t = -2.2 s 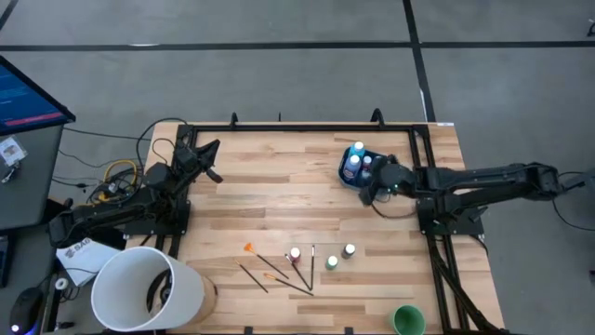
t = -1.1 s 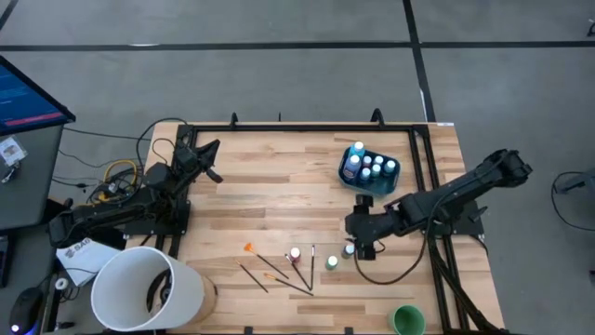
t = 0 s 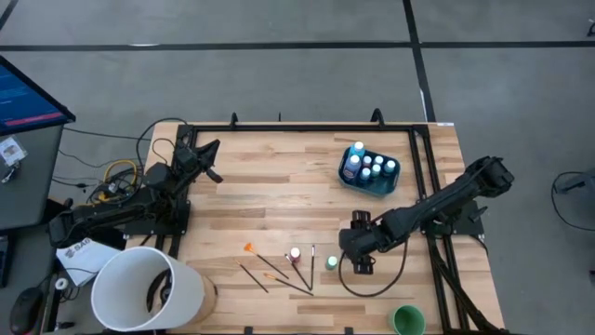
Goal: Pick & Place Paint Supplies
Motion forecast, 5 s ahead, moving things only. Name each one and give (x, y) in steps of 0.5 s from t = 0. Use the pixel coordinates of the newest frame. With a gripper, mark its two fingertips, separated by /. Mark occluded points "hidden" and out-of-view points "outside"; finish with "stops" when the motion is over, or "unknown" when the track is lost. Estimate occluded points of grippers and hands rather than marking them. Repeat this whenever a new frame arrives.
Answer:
right gripper: (346, 243)/(346, 258) (346, 245)/(346, 255) (358, 225)/(358, 235) (387, 171)/(384, 181) stops

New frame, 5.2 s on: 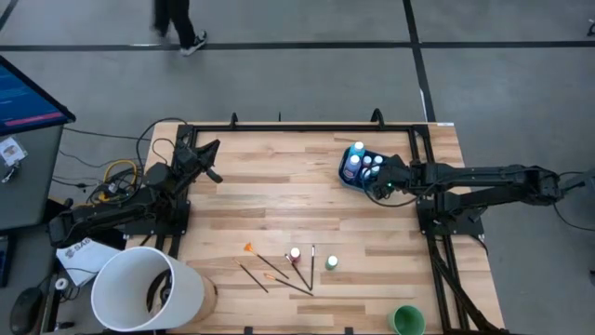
right gripper: (385, 167)/(379, 181) (368, 182)/(364, 194) (351, 196)/(349, 208) (337, 212)/(337, 224) (326, 231)/(330, 246) (325, 251)/(330, 267) (327, 255)/(334, 268) (328, 257)/(333, 266) (338, 234)/(341, 244) (369, 198)/(368, 207) (388, 176)/(384, 185)

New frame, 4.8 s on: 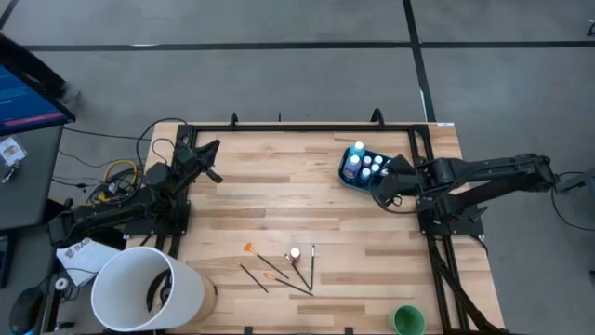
right gripper: (388, 176)/(384, 185) (388, 177)/(384, 186) (388, 176)/(384, 185) (388, 176)/(384, 186) (389, 177)/(385, 186) (389, 176)/(385, 186) (385, 174)/(380, 187) (363, 167)/(359, 181) (313, 207)/(314, 225) (289, 234)/(295, 253) (290, 242)/(296, 256)

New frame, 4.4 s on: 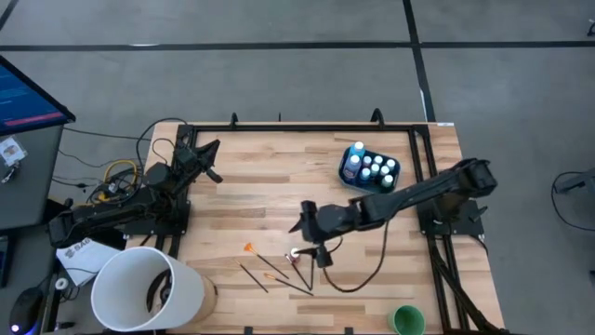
red paint bottle with white cap: (295, 255) (295, 255) (295, 255) (299, 244) (346, 197) hidden hidden hidden hidden hidden hidden
right gripper: (288, 233)/(295, 252) (290, 240)/(296, 256) (292, 248)/(296, 259) (296, 238)/(301, 248) (347, 193)/(347, 203) (364, 181)/(369, 187) (370, 180)/(380, 181) (371, 179)/(381, 181) (371, 179)/(381, 181) (370, 179)/(382, 182) (361, 184)/(375, 188)

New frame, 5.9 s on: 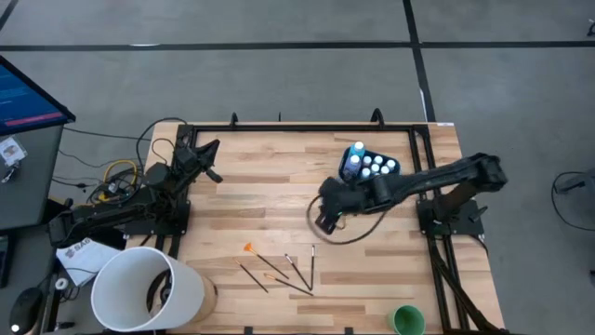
thin black paintbrush: (312, 267) (312, 267) (312, 267) (312, 267) (314, 267) (319, 266) (323, 266) hidden (378, 257) (395, 264) (407, 259)
right gripper: (327, 208)/(338, 213) (318, 229)/(330, 231) (309, 249)/(322, 249) (308, 254)/(319, 253) (311, 255)/(318, 254) (315, 254)/(320, 253) (321, 249)/(324, 249) (336, 240)/(339, 240) (375, 240)/(375, 243) (395, 249)/(395, 252) (406, 246)/(406, 249)

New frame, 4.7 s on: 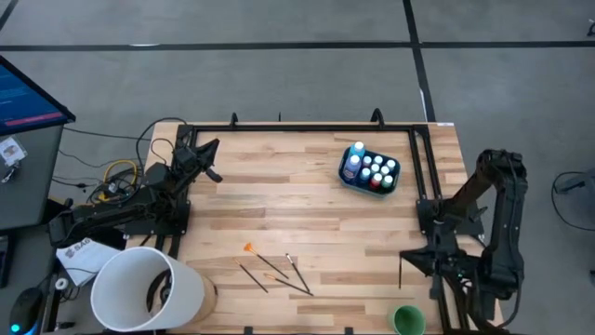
thin black paintbrush: (401, 266) (411, 255) (426, 270) (441, 287) (453, 265) (449, 256) (430, 251) (411, 251) (400, 281) (399, 308) (399, 315)
right gripper: (400, 252)/(400, 255) (411, 242)/(411, 245) (427, 260)/(428, 263) (442, 282)/(443, 285) (456, 262)/(456, 264) (452, 252)/(453, 255) (432, 242)/(432, 245) (411, 238)/(411, 241) (395, 268)/(396, 271) (393, 301)/(395, 304) (393, 310)/(395, 313)

